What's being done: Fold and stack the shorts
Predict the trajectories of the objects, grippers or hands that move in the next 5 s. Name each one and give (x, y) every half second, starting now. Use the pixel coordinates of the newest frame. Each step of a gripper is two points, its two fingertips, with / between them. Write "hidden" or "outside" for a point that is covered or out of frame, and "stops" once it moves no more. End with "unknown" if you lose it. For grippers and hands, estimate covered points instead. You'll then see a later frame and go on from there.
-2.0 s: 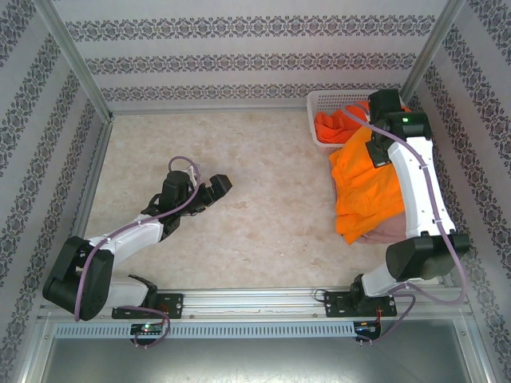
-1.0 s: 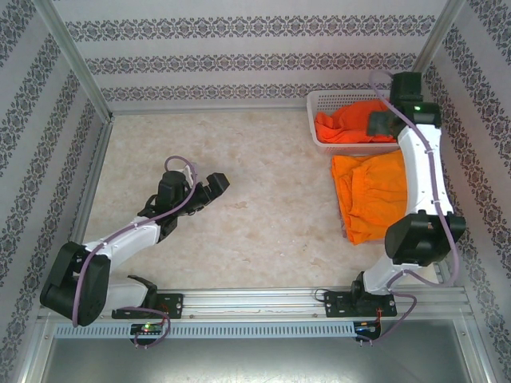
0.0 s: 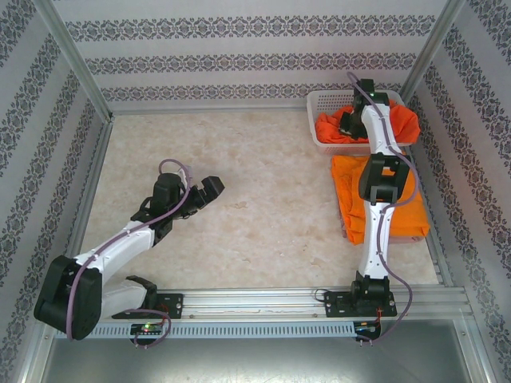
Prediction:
red-orange drawstring shorts: (369, 124) (321, 115) (272, 106) (244, 125) (228, 161) (222, 175) (222, 175) (216, 167) (167, 156) (131, 155) (182, 169)
robot's left gripper: (206, 196)/(223, 184) (205, 196)/(221, 184) (200, 189)/(216, 178) (182, 185)/(196, 173) (185, 227)/(197, 211) (197, 242)/(204, 229) (205, 237)/(208, 230) (200, 196)/(200, 196) (112, 108)/(113, 108) (103, 45)/(104, 45) (241, 131)/(252, 128)
robot's right gripper: (346, 135)/(349, 137) (353, 76)/(353, 76) (287, 28)/(287, 28) (255, 119)/(275, 122) (263, 158)/(287, 149) (271, 159)/(297, 149) (274, 166)/(299, 155) (268, 176)/(290, 161) (226, 189)/(243, 166) (213, 185)/(230, 163) (273, 181)/(293, 175)

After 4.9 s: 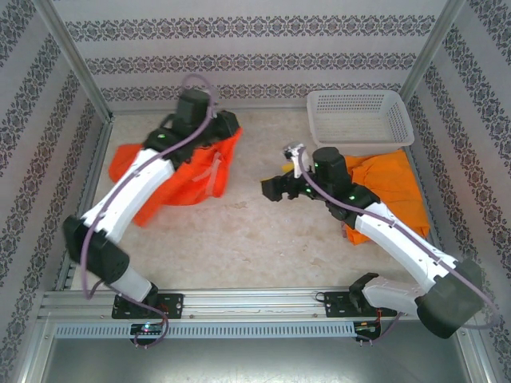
red-orange drawstring shorts: (177, 169) (201, 171) (201, 171) (201, 171) (201, 171) (201, 169) (200, 167) (195, 165) (191, 163) (189, 161) (180, 154)
robot's left gripper: (230, 122)/(234, 120) (206, 116)/(231, 111) (163, 213)/(176, 199) (165, 233)/(174, 222) (166, 222)/(172, 215) (174, 216)/(174, 216) (146, 145)/(146, 145) (147, 121)/(147, 121) (145, 120)/(145, 120) (135, 120)/(135, 120) (91, 69)/(91, 69)
robot's right gripper: (261, 181)/(281, 169) (272, 189)/(292, 188) (258, 189)/(277, 189) (261, 189)/(281, 190) (263, 190)/(282, 190) (269, 190)/(290, 189) (275, 181)/(296, 171) (273, 196)/(287, 180) (275, 180)/(283, 167) (278, 160)/(278, 159) (282, 135)/(282, 135)

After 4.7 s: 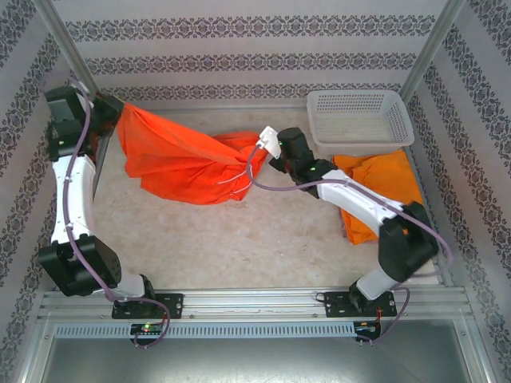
red-orange drawstring shorts: (188, 160) (174, 150) (161, 141) (161, 141) (204, 165) (205, 160) (204, 172) (214, 175) (224, 178) stops
robot's left gripper: (120, 103)/(120, 103) (72, 50)/(72, 50) (3, 22)/(3, 21) (75, 5)/(75, 5) (153, 65)/(153, 65) (162, 57)/(171, 48) (141, 97)/(162, 81) (149, 192)/(169, 174) (148, 219)/(165, 198) (146, 258)/(157, 235) (153, 263)/(160, 248)
robot's right gripper: (280, 145)/(280, 145) (273, 136)/(274, 136) (232, 146)/(232, 146) (277, 139)/(277, 139) (292, 148)/(292, 148) (286, 131)/(299, 130) (255, 159)/(275, 158) (236, 197)/(255, 200) (267, 203)/(284, 210) (266, 204)/(283, 212) (275, 197)/(292, 205)

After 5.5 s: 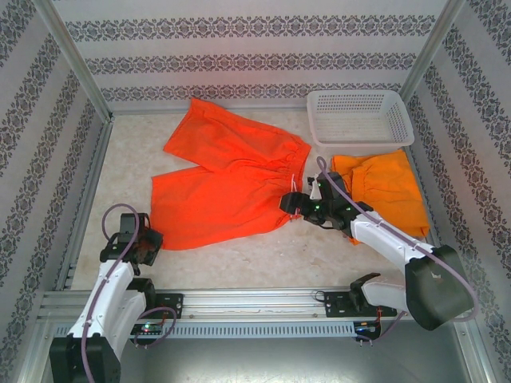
red-orange drawstring shorts: (226, 178) (226, 176) (227, 175) (227, 174) (225, 173) (210, 168) (180, 198) (191, 196) (196, 195) (200, 194) (201, 194)
robot's left gripper: (157, 243)/(157, 242) (152, 221)/(152, 221) (152, 222)/(152, 222) (153, 221)/(153, 221) (151, 218)/(151, 218) (113, 173)/(113, 173) (102, 154)/(102, 154) (123, 139)/(124, 139) (146, 131)/(147, 130) (136, 130)/(159, 112) (163, 191)/(179, 173)
robot's right gripper: (282, 204)/(298, 211) (277, 218)/(292, 200) (298, 229)/(298, 209) (295, 219)/(295, 206) (292, 212)/(292, 212) (285, 202)/(285, 202) (281, 218)/(281, 218) (283, 206)/(283, 206) (283, 202)/(284, 201) (267, 195)/(286, 182) (238, 230)/(257, 222)

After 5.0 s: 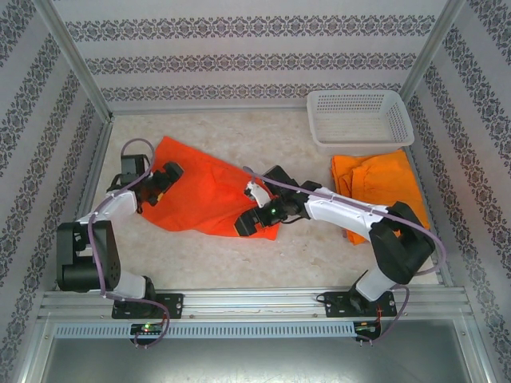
robot's left gripper: (163, 190)/(179, 172) (159, 211)/(176, 193) (145, 200)/(162, 182) (153, 223)/(169, 203) (151, 228)/(167, 208) (185, 168)/(200, 159) (271, 176)/(276, 175) (265, 199)/(266, 199) (263, 200)/(263, 200) (263, 200)/(263, 200) (247, 187)/(257, 183)
robot's right gripper: (238, 230)/(256, 222) (256, 225)/(276, 217) (247, 193)/(265, 188) (229, 175)/(247, 179) (233, 165)/(250, 175) (255, 146)/(273, 149) (286, 184)/(306, 189) (283, 192)/(299, 199) (269, 195)/(282, 201) (271, 196)/(278, 200) (277, 193)/(277, 193)

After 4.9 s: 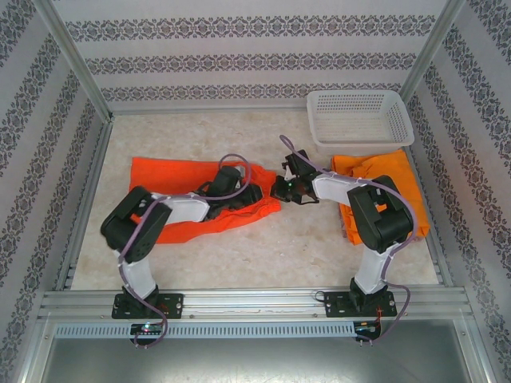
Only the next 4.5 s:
red-orange drawstring shorts: (199, 198) (248, 199) (257, 200) (266, 202) (272, 203) (270, 202) stops
robot's left gripper: (254, 196)/(260, 193) (196, 175)/(217, 167) (191, 197)/(213, 188) (192, 203)/(214, 194) (189, 203)/(210, 193) (202, 194)/(219, 180) (233, 190)/(248, 176) (226, 181)/(242, 168) (235, 210)/(254, 200) (233, 219)/(249, 210)
robot's right gripper: (273, 194)/(273, 194) (315, 167)/(315, 167) (333, 142)/(333, 142) (297, 146)/(297, 146) (224, 192)/(240, 187) (256, 171)/(275, 181) (271, 206)/(288, 219) (265, 203)/(282, 217) (261, 153)/(276, 169) (256, 157)/(271, 173)

